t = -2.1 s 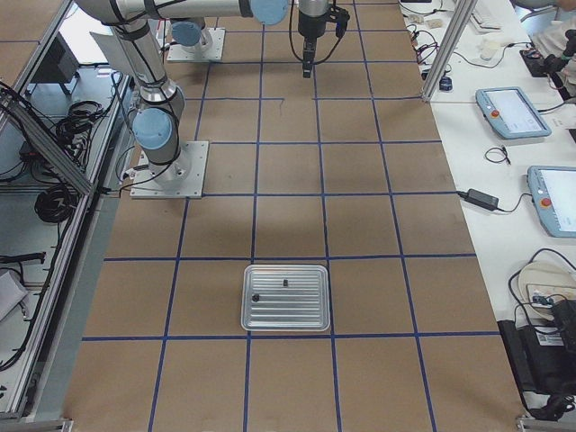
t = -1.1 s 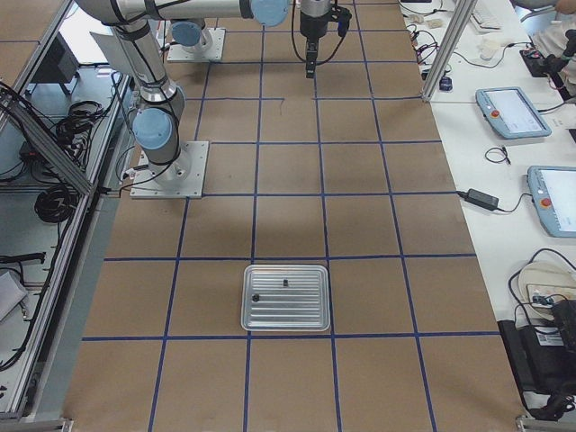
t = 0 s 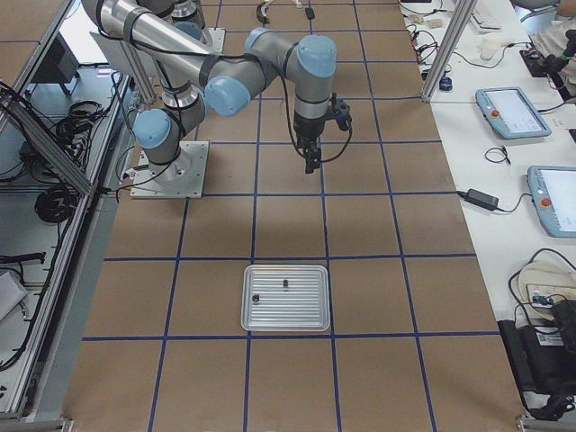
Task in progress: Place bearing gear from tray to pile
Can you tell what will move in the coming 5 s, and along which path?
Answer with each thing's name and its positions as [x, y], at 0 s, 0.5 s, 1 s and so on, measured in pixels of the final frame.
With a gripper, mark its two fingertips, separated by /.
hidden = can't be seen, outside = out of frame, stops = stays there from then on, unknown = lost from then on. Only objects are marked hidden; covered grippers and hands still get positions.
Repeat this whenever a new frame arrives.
small black bearing gear: [285, 283] hidden hidden hidden hidden hidden hidden [289, 274] [293, 212] [296, 149] [300, 91]
robot's right gripper: [301, 150]/[309, 173] [284, 212]/[292, 237] [280, 253]/[289, 280] [278, 267]/[287, 293] [280, 268]/[287, 292] [282, 272]/[289, 293] [284, 280]/[286, 287] [286, 258]/[288, 266] [288, 185]/[289, 192] [293, 117]/[292, 122] [302, 85]/[301, 90]

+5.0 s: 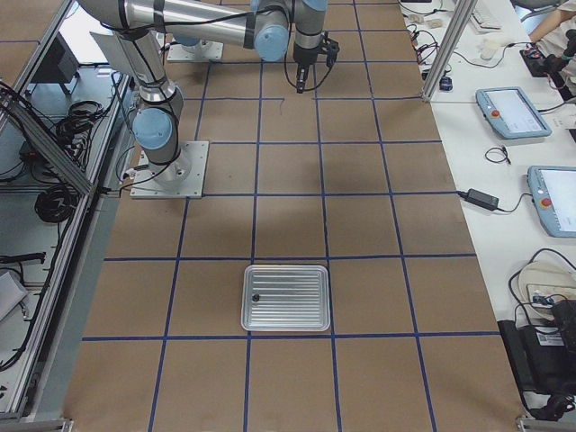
small black bearing gear: [300, 91] [307, 86] [313, 82] [314, 91] [314, 94] hidden hidden hidden hidden hidden [314, 94]
robot's left gripper: outside outside outside outside/[302, 6] [308, 11]/[309, 21] [316, 41]/[315, 53] [316, 71]/[312, 83] [317, 82]/[312, 93] [317, 85]/[313, 95] [317, 88]/[313, 96] [316, 90]/[314, 96]
robot's right gripper: [301, 86]/[300, 91] [311, 74]/[311, 78] [311, 79]/[312, 83] [313, 77]/[315, 86] [320, 68]/[325, 83] [320, 74]/[324, 91] [316, 95]/[320, 110] [313, 111]/[319, 126] [300, 157]/[307, 177] [283, 228]/[292, 253] [257, 272]/[264, 299]

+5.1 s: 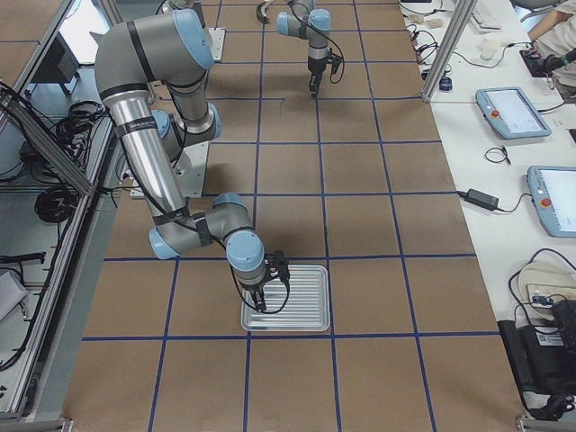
small black bearing gear: [314, 94] [317, 69] [319, 45] [322, 21] hidden hidden hidden hidden hidden hidden hidden
round black bearing gear: hidden hidden hidden hidden hidden [260, 304] [277, 262] [296, 209] [305, 162] [313, 114] [316, 109]
robot's left gripper: [316, 91]/[314, 95] [320, 85]/[318, 89] [330, 52]/[329, 55] [323, 19]/[322, 21] outside/[309, 1] outside/[298, 0] [295, 3]/[294, 5] [294, 4]/[294, 6] [293, 3]/[292, 6] outside/[294, 5] outside/[305, 8]
robot's right gripper: [254, 277]/[261, 304] [253, 289]/[258, 313] [255, 289]/[260, 312] [255, 288]/[259, 308] [256, 291]/[259, 302] [258, 292]/[259, 300] [273, 268]/[275, 275] [295, 204]/[297, 210] [310, 142]/[311, 147] [315, 109]/[314, 114] [322, 93]/[321, 98]

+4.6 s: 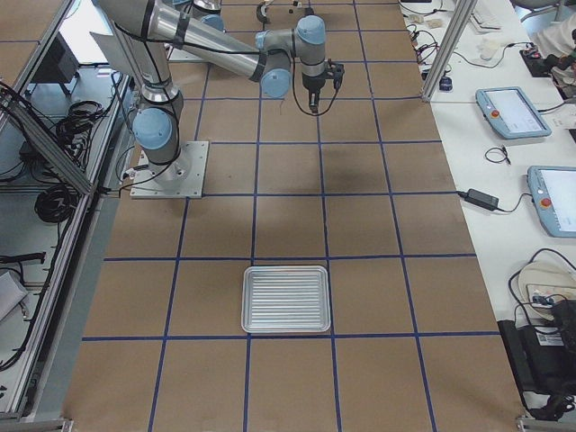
robot's left gripper: outside/[295, 5] outside/[305, 8] [314, 7]/[312, 19] [321, 24]/[320, 36] [322, 33]/[321, 46] [324, 56]/[324, 68] [324, 79]/[323, 91] [323, 90]/[321, 102] [321, 95]/[319, 107] [323, 99]/[321, 109] [322, 103]/[321, 108]
robot's right gripper: [316, 107]/[315, 112] [322, 92]/[322, 97] [322, 83]/[321, 90] [328, 78]/[324, 93] [323, 84]/[322, 102] [318, 63]/[318, 80] [320, 55]/[320, 71] stops

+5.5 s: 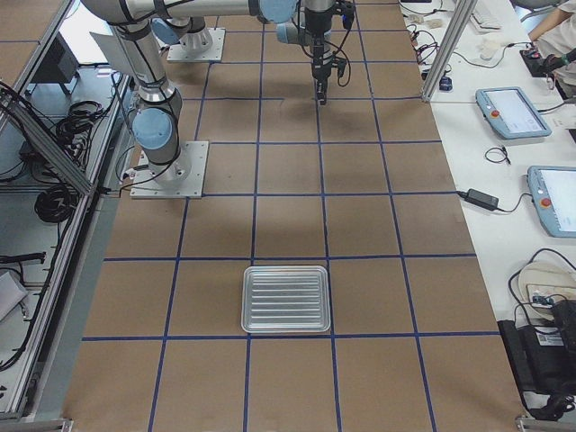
round black bearing gear: [322, 102] [331, 67] hidden hidden hidden hidden hidden hidden hidden hidden hidden
robot's left gripper: [324, 99]/[324, 102] [333, 62]/[332, 65] [325, 27]/[324, 29] [309, 8]/[308, 10] [295, 5]/[294, 7] [292, 7]/[291, 9] [291, 8]/[291, 9] [291, 5]/[290, 8] outside/[296, 2] outside outside

